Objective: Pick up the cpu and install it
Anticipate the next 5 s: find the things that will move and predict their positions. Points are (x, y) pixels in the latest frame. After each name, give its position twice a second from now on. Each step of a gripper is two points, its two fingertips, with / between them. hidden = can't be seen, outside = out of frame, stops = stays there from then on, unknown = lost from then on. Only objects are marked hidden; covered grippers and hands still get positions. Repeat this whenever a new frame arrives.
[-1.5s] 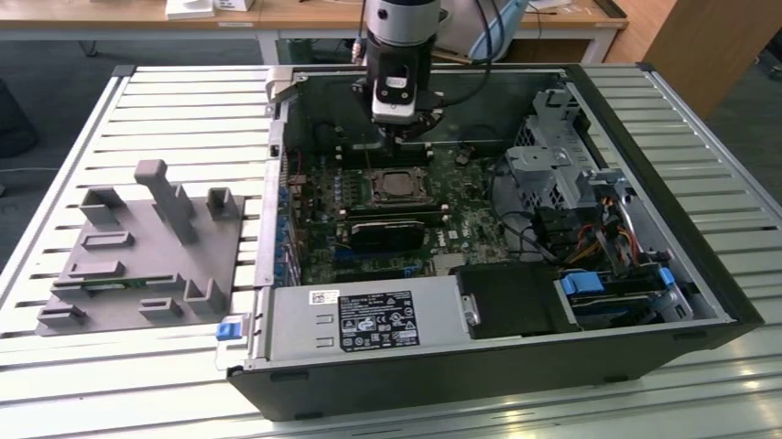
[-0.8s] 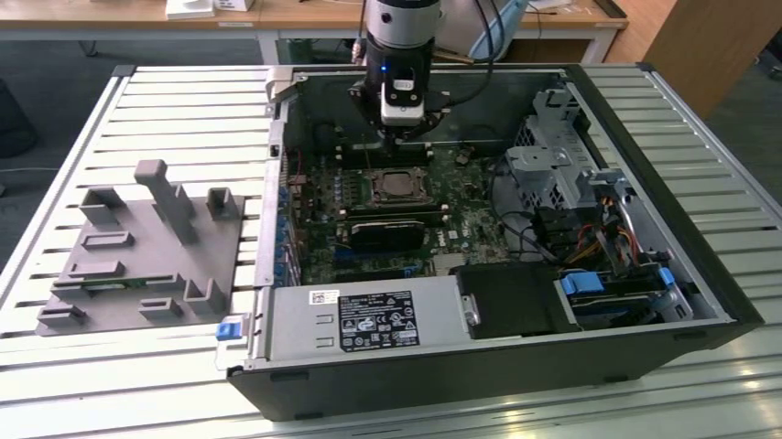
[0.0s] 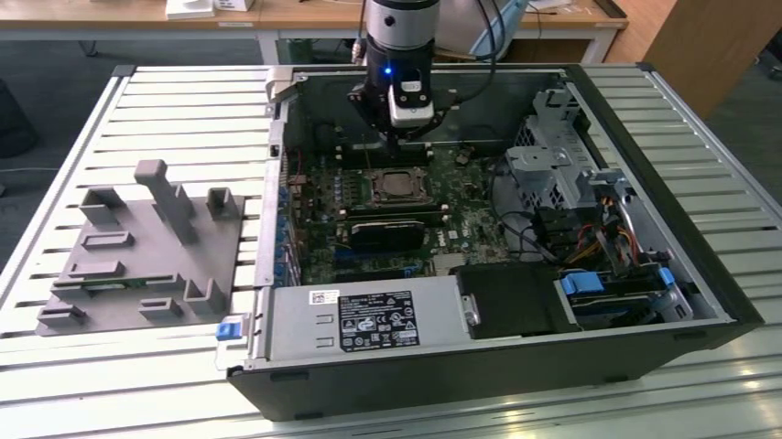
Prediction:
gripper: (394, 162)/(394, 162) (395, 162)/(394, 162) (395, 162)/(395, 162) (395, 162)/(395, 162) (395, 163)/(394, 163) (394, 163)/(394, 163) (393, 163)/(392, 163) (386, 164)/(385, 164) (379, 165)/(379, 165) (369, 166)/(369, 166) (359, 166)/(359, 166)

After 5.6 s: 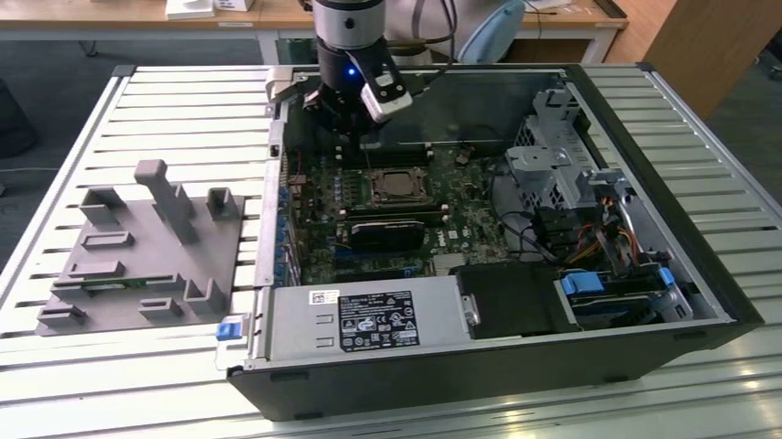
metal CPU socket locking lever: (367, 154) (367, 153) (368, 153) (373, 152) (379, 153) (388, 159) stops
gripper: (356, 161)/(355, 161) (356, 158)/(355, 158) (360, 158)/(360, 158) (366, 157)/(366, 157) (378, 156)/(378, 156) (384, 155)/(383, 155) (383, 152)/(383, 152) (384, 155)/(383, 155) (386, 158)/(386, 158) stops

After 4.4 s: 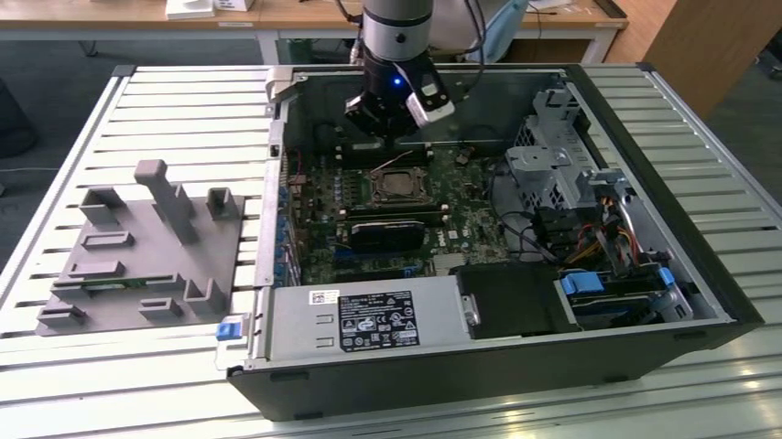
gripper: (388, 160)/(388, 160) (391, 161)/(391, 161) (393, 162)/(393, 162) (396, 162)/(396, 162) (399, 163)/(398, 163) (401, 165)/(400, 165) (402, 169)/(402, 169) stops

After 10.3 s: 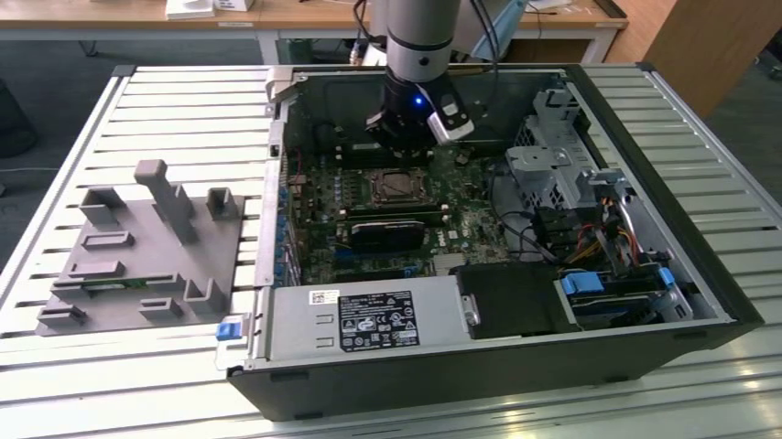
gripper: (405, 173)/(405, 173) (405, 173)/(405, 173) (406, 166)/(406, 166) (407, 165)/(406, 165) (408, 172)/(408, 172) (409, 179)/(409, 179) (411, 185)/(410, 185) (412, 192)/(412, 192) (413, 196)/(413, 196) (409, 198)/(408, 198) (404, 201)/(403, 201)

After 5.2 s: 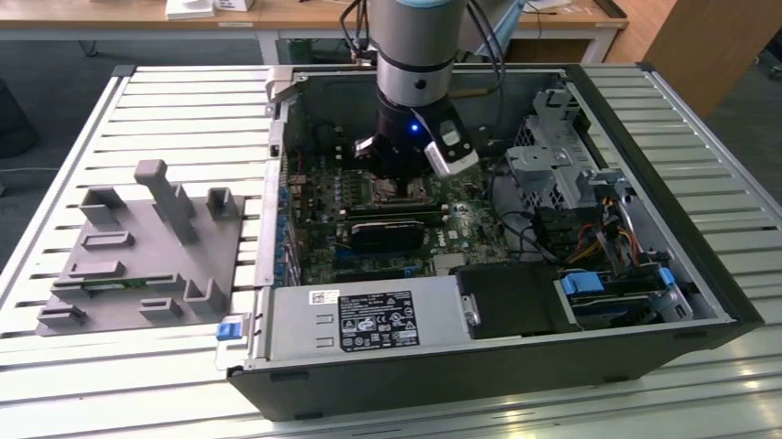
gripper: (401, 202)/(400, 202) (397, 203)/(397, 203) (397, 205)/(396, 205) (396, 202)/(395, 202) (393, 205)/(392, 205) (389, 207)/(389, 207) (388, 208)/(388, 208) stops

